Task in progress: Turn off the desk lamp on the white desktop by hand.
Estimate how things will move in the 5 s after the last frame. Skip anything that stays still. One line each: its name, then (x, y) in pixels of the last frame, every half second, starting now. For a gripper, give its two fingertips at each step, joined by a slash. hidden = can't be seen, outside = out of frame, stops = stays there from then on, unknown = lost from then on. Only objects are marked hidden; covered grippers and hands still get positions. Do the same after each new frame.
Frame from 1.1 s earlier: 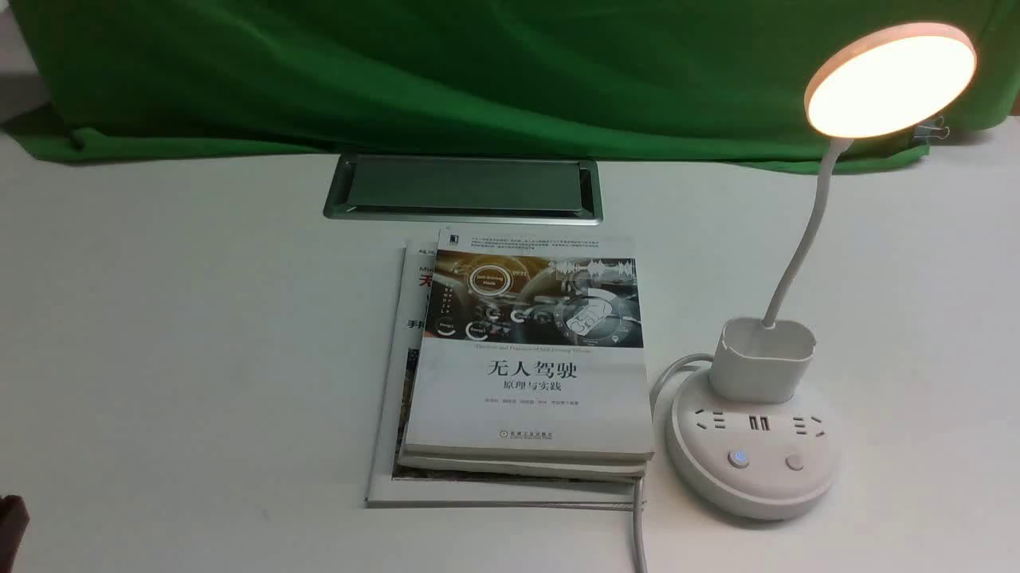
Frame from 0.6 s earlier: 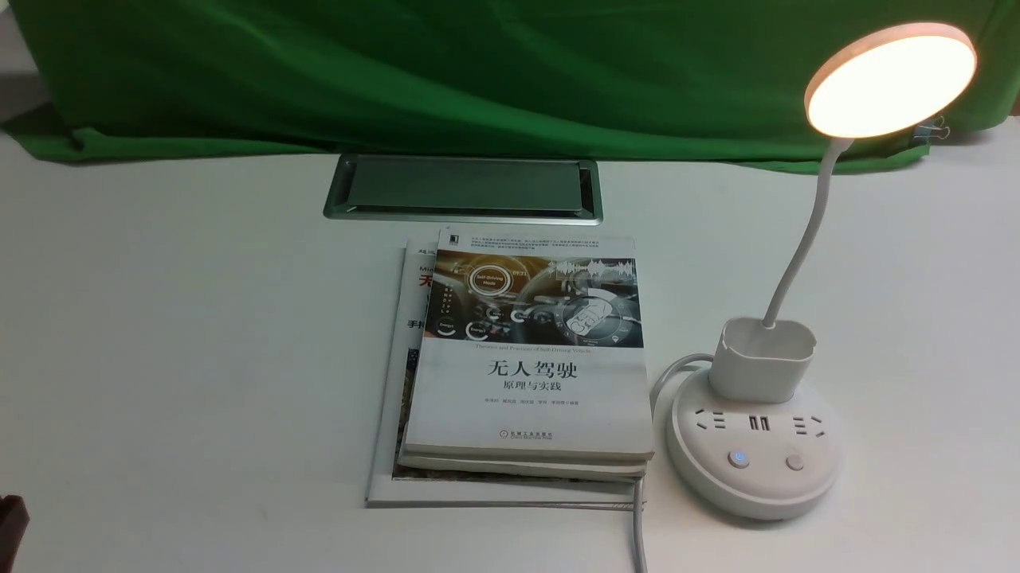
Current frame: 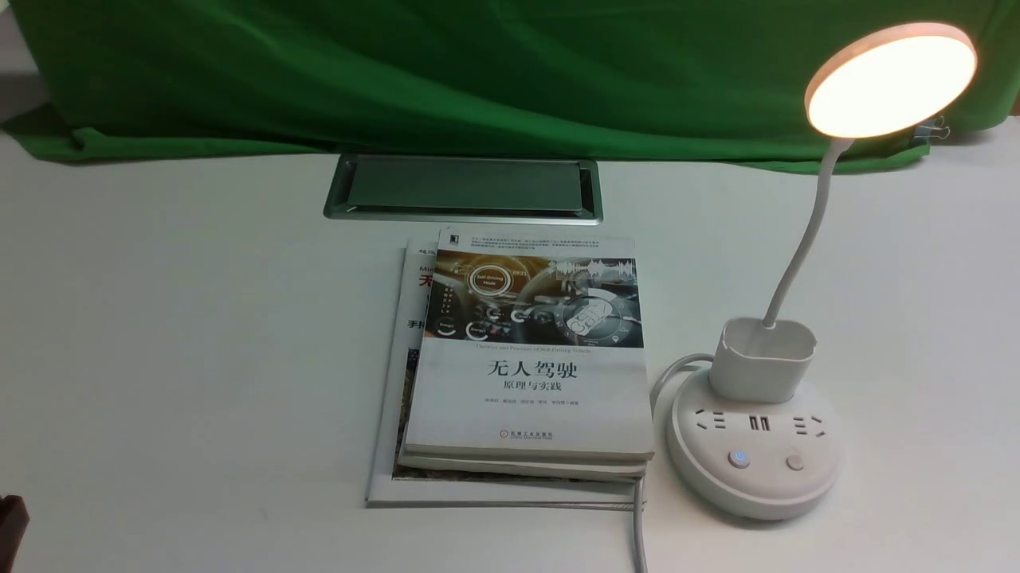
robot's right gripper: outside outside outside (854, 460)/(859, 459) (790, 456)/(794, 455) (791, 448)/(796, 447) (787, 459)/(792, 458) (791, 432)/(797, 431) (783, 447)/(788, 446) (798, 428)/(803, 426) (784, 451)/(790, 450)

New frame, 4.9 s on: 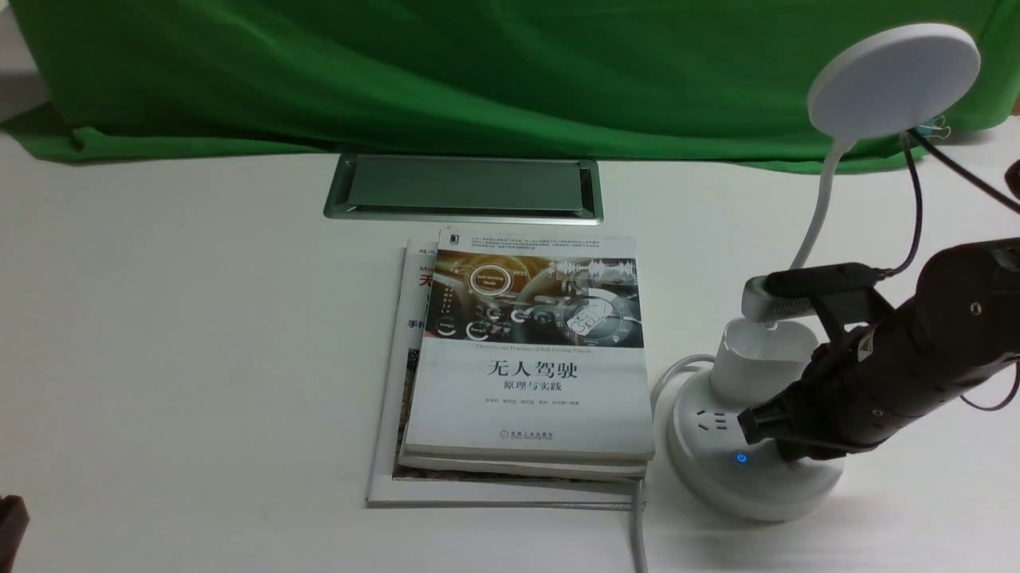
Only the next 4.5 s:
robot's right gripper: (785, 452)/(790, 451) (788, 401)/(794, 400) (895, 472)/(902, 471) (960, 414)/(970, 411) outside outside stops

